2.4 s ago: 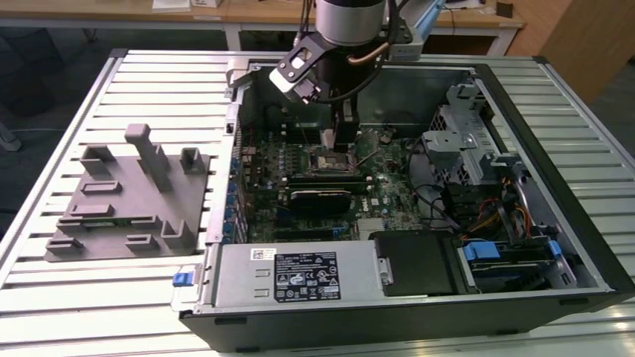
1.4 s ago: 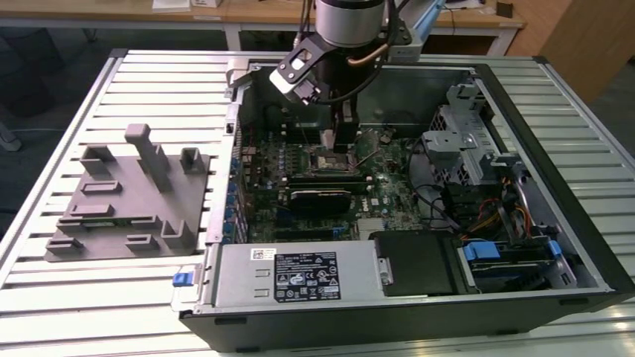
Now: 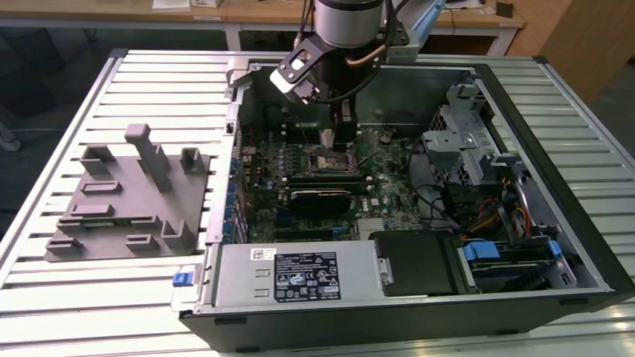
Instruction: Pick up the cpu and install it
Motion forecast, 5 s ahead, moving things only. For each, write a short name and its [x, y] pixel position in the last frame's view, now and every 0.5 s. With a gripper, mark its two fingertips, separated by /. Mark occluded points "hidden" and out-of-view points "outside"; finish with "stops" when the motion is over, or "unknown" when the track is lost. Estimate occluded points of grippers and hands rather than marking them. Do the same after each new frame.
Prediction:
square silver CPU: [335, 138] [334, 139] [334, 141] [333, 144] [333, 145] [333, 146] [332, 146] [332, 147] stops
gripper: [339, 155]/[336, 136] [338, 154]/[335, 135] [337, 157]/[335, 138] [337, 160]/[334, 141] [336, 161]/[334, 143] [336, 162]/[334, 143] [336, 163]/[334, 144] stops

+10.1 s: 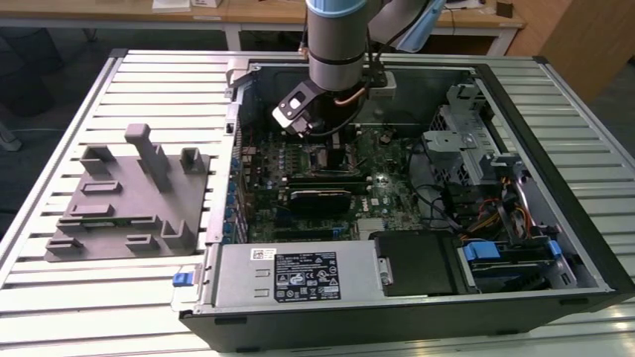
gripper: [332, 173]/[331, 155] [332, 173]/[331, 155] [333, 173]/[331, 153] [333, 170]/[331, 151] [333, 164]/[332, 154] [332, 159]/[332, 156] [332, 156]/[332, 156] [332, 154]/[332, 154] [333, 152]/[333, 152] [333, 149]/[333, 149] [333, 147]/[333, 146]

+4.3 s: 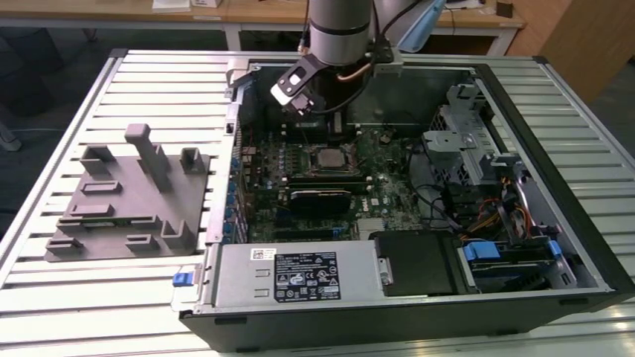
gripper: [333, 151]/[333, 150] [333, 148]/[333, 147] [333, 145]/[333, 145] [334, 144]/[334, 143] [334, 143]/[334, 143] [335, 144]/[335, 144] [344, 144]/[344, 144] [345, 138]/[345, 138] [345, 137]/[345, 137] [349, 137]/[349, 137] [354, 137]/[354, 137]

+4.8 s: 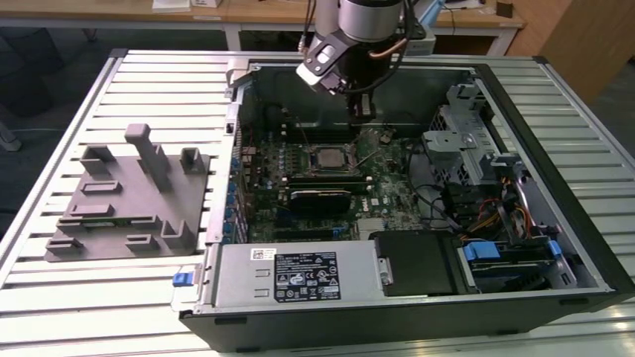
gripper: [352, 137]/[352, 137] [355, 137]/[355, 137] [356, 139]/[356, 139] [357, 140]/[357, 139] [362, 140]/[362, 140] [365, 141]/[365, 140] [368, 140]/[367, 140] [370, 139]/[370, 139] [373, 139]/[373, 139] [375, 140]/[375, 140] [379, 140]/[378, 140]

